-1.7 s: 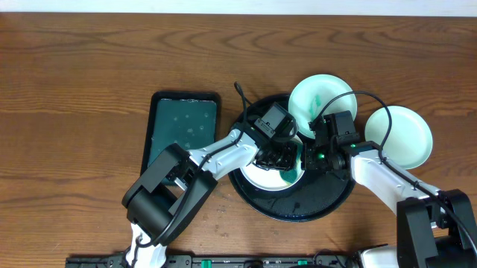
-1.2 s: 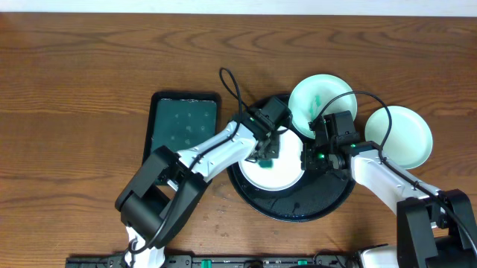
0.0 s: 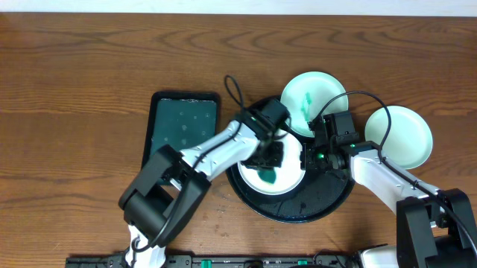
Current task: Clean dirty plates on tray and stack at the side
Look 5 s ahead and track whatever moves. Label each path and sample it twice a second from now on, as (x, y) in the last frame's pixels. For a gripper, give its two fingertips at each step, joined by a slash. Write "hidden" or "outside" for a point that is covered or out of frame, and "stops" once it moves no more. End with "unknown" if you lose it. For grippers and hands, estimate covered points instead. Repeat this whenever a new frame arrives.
white plate: (271, 162) (272, 162) (272, 162) (271, 162) (271, 161) (271, 161) (268, 154) (234, 135) (193, 114) (181, 106) (187, 97)
green and yellow sponge: (268, 167) (277, 178) (264, 177) hidden hidden (167, 146) (169, 149) stops
robot's left gripper: (272, 167)/(274, 167) (281, 178)/(283, 178) (258, 174)/(260, 174) (236, 157)/(238, 158) (193, 119)/(195, 118) (162, 141)/(166, 140) (152, 142)/(173, 136) (129, 135)/(161, 124) stops
robot's right gripper: (302, 159)/(302, 159) (302, 159)/(302, 159) (302, 159)/(302, 159) (301, 160)/(301, 160) (301, 160)/(301, 160) (302, 160)/(302, 160) (302, 157)/(302, 157) (274, 102)/(274, 102) (227, 100)/(227, 100) (211, 95)/(211, 95) (210, 91)/(210, 91)

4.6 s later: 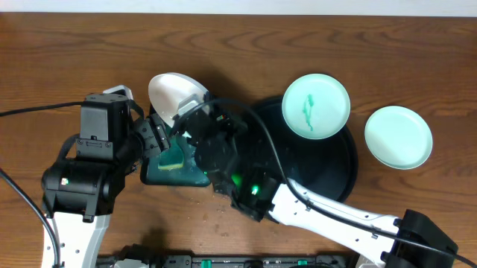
white plate: (179, 102) (189, 95) (192, 95) (193, 95) (207, 103) (293, 113) (379, 123) (399, 135) stops
robot's right gripper: (209, 95)/(209, 95) (210, 91)/(210, 91) (210, 90)/(210, 90) (211, 90)/(211, 90) (235, 94)/(235, 94) (288, 89)/(288, 89) (420, 136)/(420, 136) (426, 146)/(428, 150) (344, 94)/(369, 99) (348, 108)/(348, 108) (338, 103)/(338, 103)

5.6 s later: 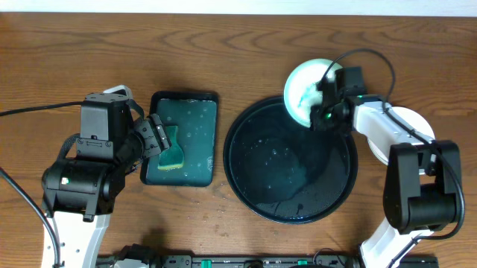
mint green plate: (316, 93) (319, 121) (318, 120) (317, 120) (315, 121) (285, 143) stops
robot's left gripper: (126, 135)/(160, 125) (126, 135)/(160, 125) (126, 135)/(160, 125) (126, 135)/(160, 125) (126, 135)/(160, 125) (126, 135)/(160, 125) (127, 136)/(160, 125) (129, 138)/(163, 126) (152, 144)/(175, 137) (161, 147)/(168, 145) (165, 149)/(174, 146)
robot's right gripper: (312, 122)/(312, 122) (283, 136)/(287, 136) (330, 143)/(345, 149) (327, 146)/(336, 154) (337, 148)/(337, 148) (315, 144)/(315, 144) (308, 133)/(318, 132) (310, 139)/(319, 139) (310, 140)/(320, 140) stops

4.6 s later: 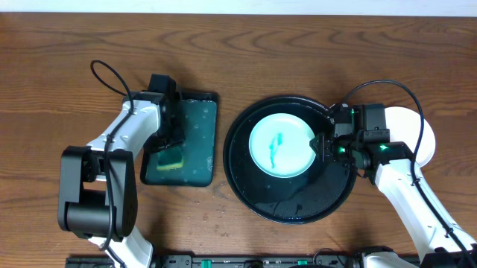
green and yellow sponge: (170, 151) (169, 154) (167, 149) (175, 139) (198, 136) (244, 141) (272, 145) (277, 143) (283, 142) (277, 150) (268, 159)
robot's left gripper: (160, 148)/(172, 144) (166, 149)/(171, 148) (164, 154)/(166, 153) (163, 130)/(165, 130) (190, 129)/(192, 128) (247, 128)/(249, 128) (283, 148)/(284, 148) (252, 138)/(254, 138) (288, 138)/(289, 138) (293, 148)/(294, 148) (263, 153)/(265, 154)
robot's right gripper: (311, 143)/(320, 143) (311, 144)/(320, 144) (320, 146)/(326, 147) (325, 140)/(336, 141) (314, 144)/(325, 145) (312, 145)/(312, 145) (313, 147)/(313, 147) (312, 149)/(312, 149) stops

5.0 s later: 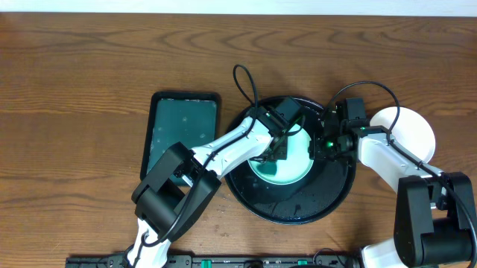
mint green plate: (280, 152) (279, 151) (279, 151) (279, 150) (279, 150) (279, 150) (279, 150) (279, 150) (279, 150) (271, 142) (241, 126)
green and yellow sponge: (268, 159) (262, 151) (279, 153) (293, 162) (274, 165) (259, 152) hidden (171, 149) stops
robot's left gripper: (263, 153)/(265, 154) (253, 141)/(255, 142) (286, 144)/(288, 144) (300, 163)/(301, 163) (271, 161)/(273, 162) (247, 144)/(249, 144) (216, 114)/(218, 114) (164, 139)/(168, 137) (156, 149)/(180, 142) (146, 142)/(176, 133) (146, 142)/(176, 133)
robot's right gripper: (310, 151)/(310, 151) (310, 151)/(310, 151) (310, 151)/(310, 151) (310, 151)/(310, 151) (310, 151)/(310, 151) (309, 151)/(309, 151) (309, 151)/(309, 151) (309, 151)/(309, 151) (308, 147)/(308, 147) (305, 151)/(305, 151) (263, 103)/(263, 103)

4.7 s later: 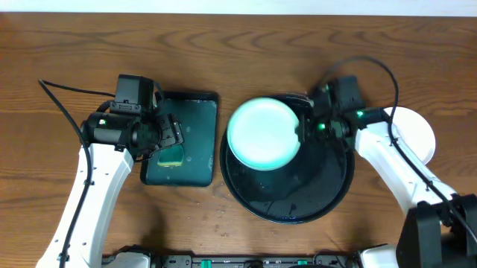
mint green plate: (264, 134) (226, 121) (188, 109) (185, 92) (186, 83) (187, 83) (188, 82) (190, 81) (206, 86) (274, 83) (369, 110)
robot's right gripper: (296, 129)/(296, 129) (237, 99)/(237, 99) (221, 94)/(221, 94) (220, 76)/(220, 76) (219, 76)/(219, 76) (220, 76)/(220, 76) (220, 76)/(220, 76) (223, 79)/(223, 79) (229, 79)/(229, 79) (294, 80)/(294, 80) (435, 132)/(435, 132)

